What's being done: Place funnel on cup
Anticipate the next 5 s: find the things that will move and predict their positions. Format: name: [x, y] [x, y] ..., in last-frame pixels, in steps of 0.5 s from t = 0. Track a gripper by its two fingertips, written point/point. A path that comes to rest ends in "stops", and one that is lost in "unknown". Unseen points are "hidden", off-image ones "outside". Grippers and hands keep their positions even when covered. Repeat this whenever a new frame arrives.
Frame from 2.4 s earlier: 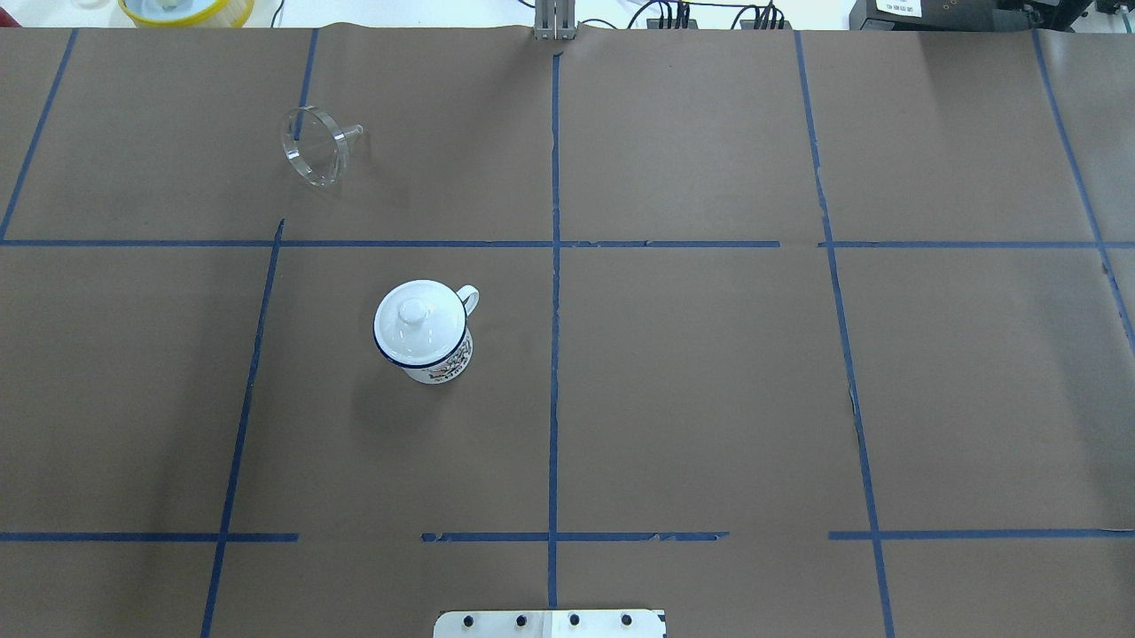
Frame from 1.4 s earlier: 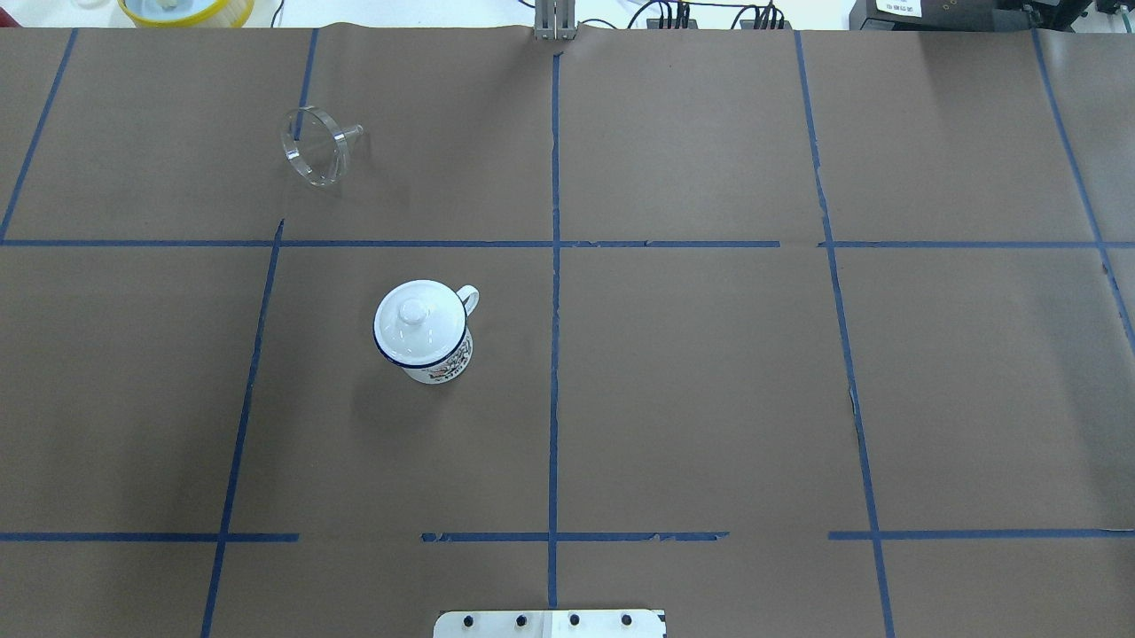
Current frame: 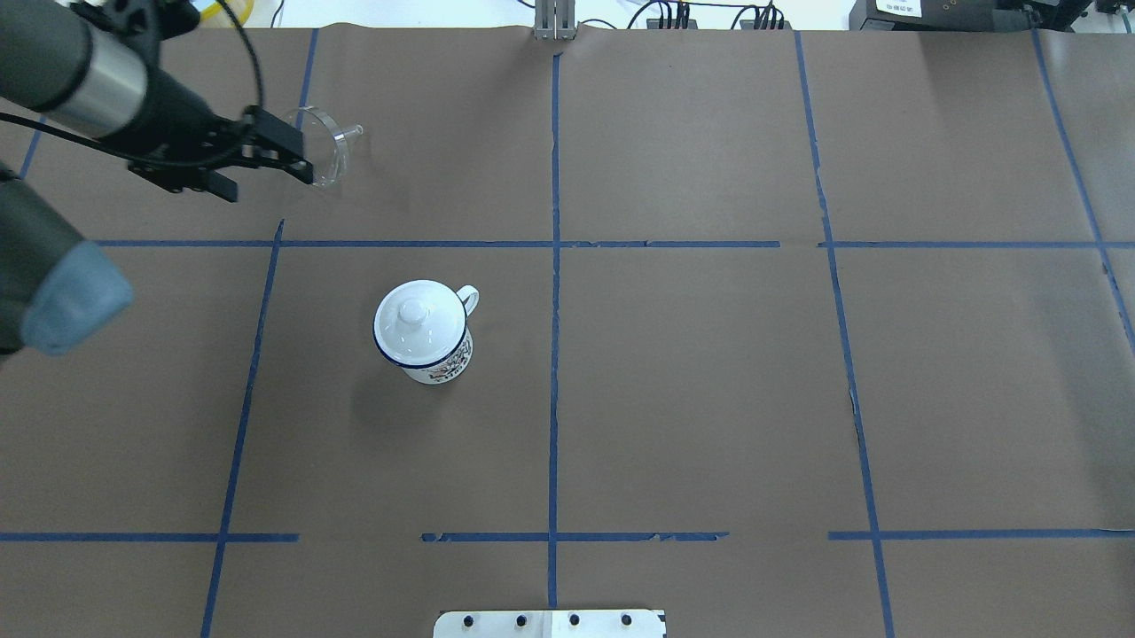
robot's left gripper: [238, 192]/[307, 177] [363, 274]/[440, 253] [393, 310]/[466, 291] [382, 312]/[455, 294] [384, 312]/[456, 294] [383, 313]/[455, 295] [385, 315]/[455, 298] [382, 322]/[449, 306] [395, 323]/[439, 312] stops

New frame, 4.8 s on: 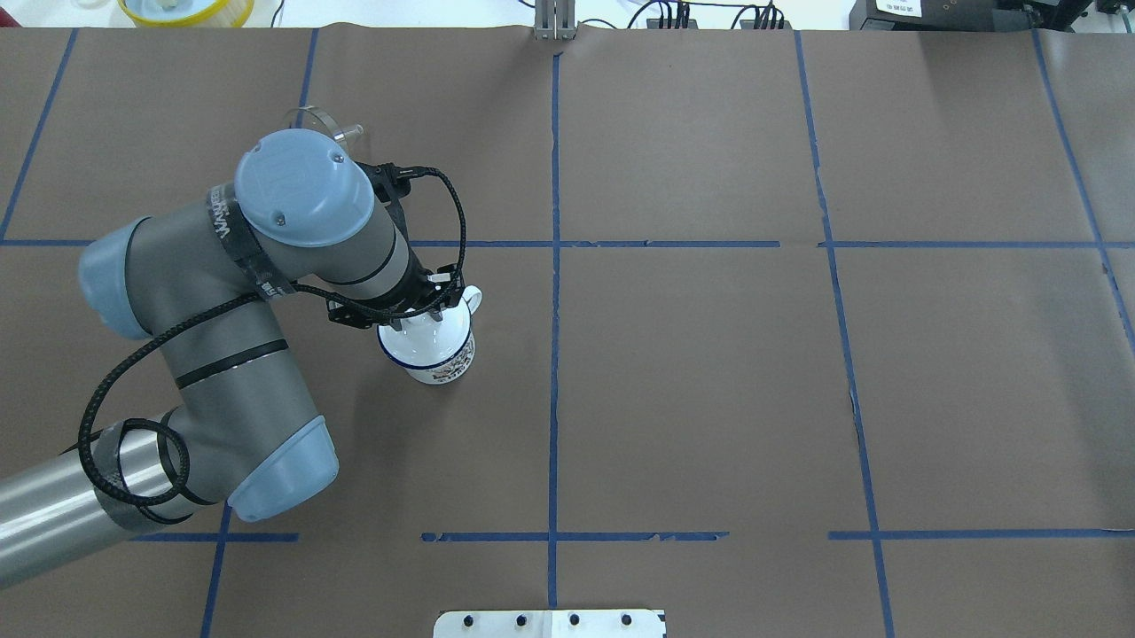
white cup lid with knob: [424, 323] [418, 321] [404, 313] [390, 304] [280, 340] [279, 388] [295, 406] [305, 413] stops
robot's left gripper: [402, 323]/[438, 315] [397, 322]/[431, 316] [399, 319]/[427, 314] [378, 300]/[409, 296] [255, 336]/[287, 335] [253, 388]/[281, 387] [280, 405]/[307, 405] [280, 405]/[319, 404] [232, 286]/[303, 271] [259, 207]/[305, 159] [291, 173]/[315, 118]

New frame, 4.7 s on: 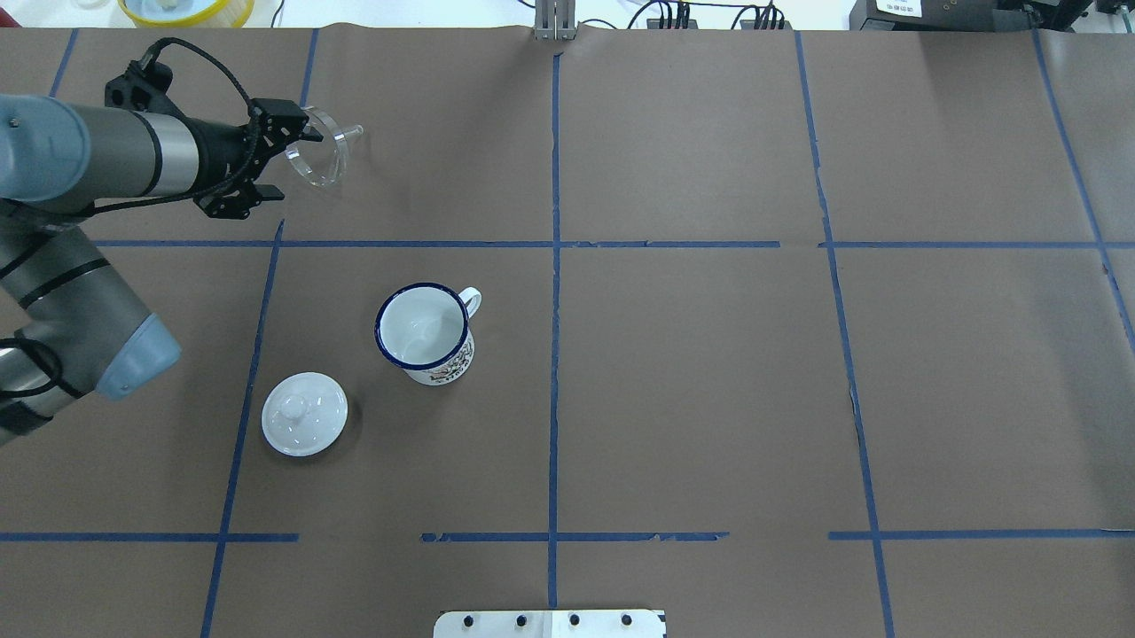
clear glass funnel: [319, 145] [319, 145] [319, 145] [317, 145] [322, 107] [324, 97] [308, 160] [373, 271] [400, 310] [410, 314] [414, 314]
robot's left gripper: [280, 193]/[316, 140] [291, 167]/[311, 113] [306, 149]/[321, 102] [318, 123]/[322, 109] [319, 73]/[320, 71] [338, 47]/[339, 44] [345, 119]/[348, 117] [420, 243]/[423, 242] [440, 282]/[443, 281] [449, 287]/[452, 286] [449, 286]/[452, 285]

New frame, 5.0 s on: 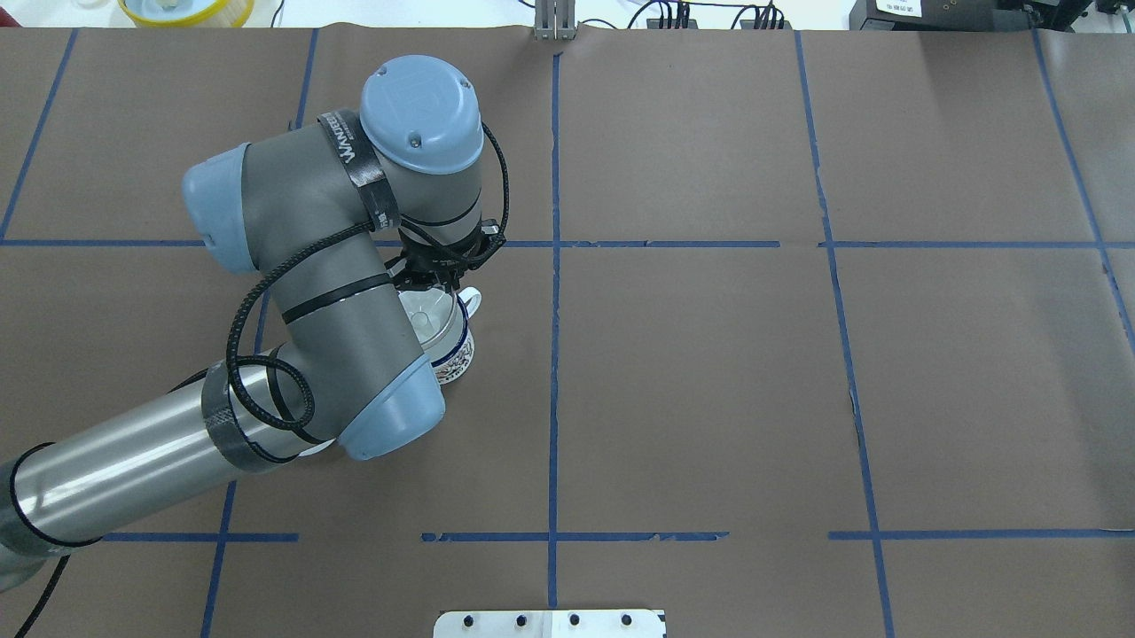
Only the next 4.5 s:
robot's left gripper: [449, 285]/[452, 284] [451, 290]/[454, 289] [451, 291]/[456, 288] [429, 291]/[482, 270] [315, 204]/[400, 189] outside/[71, 105] outside outside outside outside

